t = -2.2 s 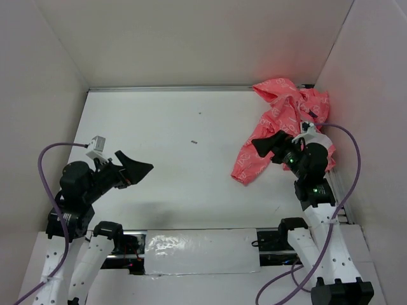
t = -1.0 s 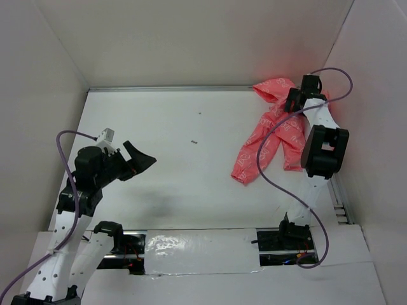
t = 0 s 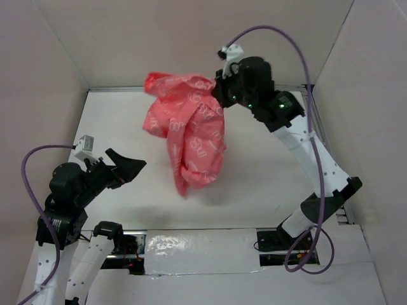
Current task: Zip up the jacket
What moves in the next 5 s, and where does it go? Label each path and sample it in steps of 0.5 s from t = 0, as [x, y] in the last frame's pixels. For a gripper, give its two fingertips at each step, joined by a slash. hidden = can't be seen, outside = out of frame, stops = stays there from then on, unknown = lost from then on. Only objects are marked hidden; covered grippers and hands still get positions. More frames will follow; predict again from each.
pink hooded jacket: [189, 129] [165, 171] [164, 172] [163, 171] [171, 171] [188, 172] [197, 173] [201, 175] [200, 184] [193, 198] [193, 198]
robot's left gripper: [130, 166]/[145, 160] [132, 174]/[147, 162] [131, 174]/[145, 158] [145, 172]/[145, 172] [145, 162]/[145, 162] [150, 156]/[150, 156] [145, 184]/[159, 173] [144, 172]/[158, 158] [148, 154]/[161, 141] [149, 143]/[164, 134] [147, 166]/[162, 157]
robot's right gripper: [212, 93]/[213, 93] [207, 136]/[228, 130] [206, 186]/[226, 182] [195, 186]/[213, 184] [222, 153]/[222, 153] [265, 138]/[266, 139] [251, 161]/[274, 168] [228, 146]/[250, 147] [208, 198]/[228, 192] [205, 169]/[226, 164] [205, 139]/[224, 138]

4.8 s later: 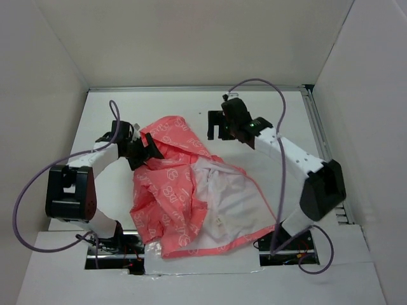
pink hooded jacket: [193, 198] [193, 198] [191, 160] [184, 95] [179, 112] [192, 150] [205, 161] [205, 161] [205, 161] [206, 160] [211, 153]
robot's left gripper: [148, 166]/[162, 157] [154, 161]/[163, 155] [156, 134]/[156, 134] [134, 83]/[134, 83] [118, 109]/[118, 109] [163, 95]/[163, 95] [151, 122]/[167, 119] [128, 173]/[140, 159] [116, 172]/[125, 154] [117, 169]/[125, 152] [143, 171]/[155, 159]
robot's right gripper: [209, 135]/[229, 134] [191, 153]/[208, 150] [202, 131]/[202, 131] [233, 73]/[233, 73] [245, 92]/[245, 92] [231, 85]/[231, 85] [229, 118]/[249, 121] [181, 172]/[200, 163] [141, 200]/[158, 189] [156, 201]/[156, 201] [191, 149]/[191, 149]

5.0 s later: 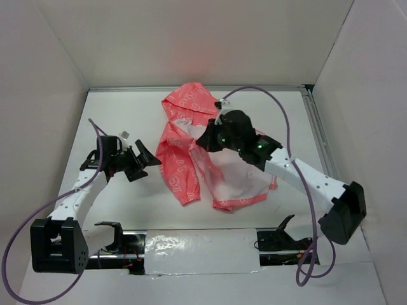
pink hooded jacket: [211, 152] [212, 152] [214, 152] [210, 151] [205, 156] [203, 158] [202, 157] [197, 154] [196, 153] [188, 153] [181, 155]
robot's left gripper: [148, 173]/[160, 162] [165, 203]/[183, 196] [186, 192]/[186, 192] [112, 151]/[125, 136] [110, 150]/[124, 133] [163, 169]/[180, 161] [168, 175]/[184, 167] [160, 167]/[176, 159] [155, 165]/[171, 158] [143, 166]/[159, 156] [145, 175]/[160, 164]
robot's right gripper: [196, 143]/[196, 143] [207, 143]/[207, 143] [211, 147]/[211, 147] [205, 158]/[205, 158] [163, 209]/[177, 198] [243, 152]/[260, 160] [277, 171]/[287, 183] [264, 169]/[274, 177] [274, 163]/[274, 163] [201, 150]/[201, 150] [181, 172]/[200, 166]

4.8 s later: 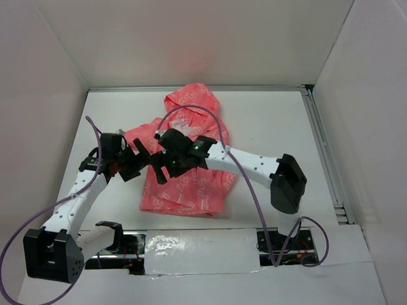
pink hooded jacket: [181, 155] [181, 155] [182, 155] [185, 155] [188, 154] [191, 154] [191, 154] [191, 154] [192, 154] [196, 155] [203, 157]
robot's left gripper: [140, 173]/[156, 161] [160, 177]/[174, 169] [168, 191]/[183, 184] [169, 189]/[184, 182] [173, 186]/[189, 183] [152, 187]/[169, 178] [146, 188]/[161, 177] [139, 194]/[151, 179] [139, 194]/[149, 178] [140, 193]/[150, 177] [146, 188]/[157, 177]
robot's right gripper: [159, 181]/[177, 171] [216, 168]/[235, 171] [220, 183]/[233, 187] [248, 149]/[248, 149] [250, 133]/[272, 136] [198, 162]/[216, 162] [193, 139]/[214, 144] [163, 176]/[182, 178] [161, 184]/[175, 186] [168, 185]/[168, 185] [196, 182]/[196, 182]

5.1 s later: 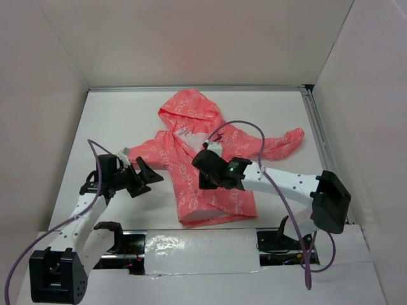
pink hooded jacket: [208, 159] [206, 161] [204, 160] [203, 159] [197, 150] [196, 149] [196, 149] [196, 149] [196, 149] [198, 149] [200, 156]
robot's left gripper: [151, 188]/[162, 178] [166, 190]/[180, 184] [175, 189]/[191, 183] [173, 181]/[188, 171] [159, 154]/[174, 143] [173, 163]/[191, 159] [178, 190]/[197, 189] [182, 190]/[196, 189] [189, 190]/[189, 190] [197, 181]/[197, 181] [194, 185]/[194, 185]
robot's right gripper: [201, 184]/[201, 184] [194, 192]/[197, 192] [196, 193]/[199, 192] [213, 191]/[213, 191] [233, 179]/[233, 179] [241, 178]/[241, 178] [238, 183]/[238, 183] [236, 184]/[236, 184] [237, 184]/[237, 184] [228, 183]/[228, 183] [203, 185]/[203, 185]

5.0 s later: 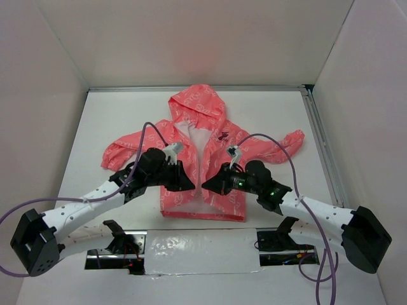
robot's left gripper: [194, 186]/[194, 186] [189, 187]/[189, 187] [185, 192]/[185, 192] [183, 192]/[183, 192] [183, 192]/[183, 192] [186, 186]/[186, 186] [187, 183]/[187, 183] [182, 198]/[198, 197] [188, 207]/[207, 206] [189, 208]/[207, 207] [199, 207]/[201, 207]
robot's right gripper: [202, 185]/[202, 185] [205, 195]/[205, 195] [205, 206]/[211, 205] [206, 210]/[211, 210] [205, 207]/[205, 207] [196, 198]/[196, 198] [199, 188]/[199, 188] [222, 187]/[222, 187] [227, 189]/[227, 189] [230, 188]/[230, 188] [232, 188]/[232, 188]

